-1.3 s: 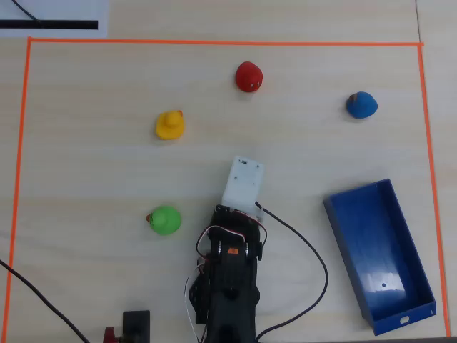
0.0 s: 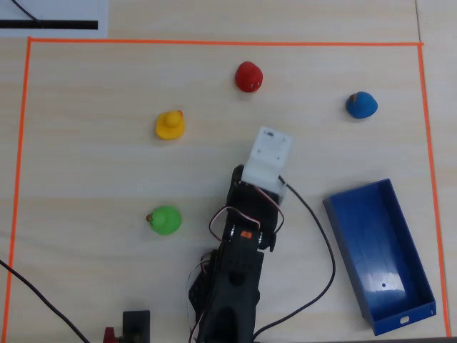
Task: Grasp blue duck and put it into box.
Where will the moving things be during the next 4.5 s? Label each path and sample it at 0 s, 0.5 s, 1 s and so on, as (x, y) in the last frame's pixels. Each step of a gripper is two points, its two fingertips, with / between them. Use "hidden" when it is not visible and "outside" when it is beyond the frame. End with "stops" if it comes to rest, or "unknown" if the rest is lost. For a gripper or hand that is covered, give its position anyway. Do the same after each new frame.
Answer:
blue duck: (362, 105) hidden hidden hidden hidden hidden hidden hidden hidden (376, 252)
gripper: (255, 178)/(244, 174) (369, 78)/(339, 61) (381, 92)/(355, 77) (379, 101)/(371, 97) (425, 135)/(422, 130) (419, 242)/(417, 238) (395, 273)/(393, 268) (418, 213)/(406, 173) (245, 156)/(245, 156) (221, 211)/(221, 211)

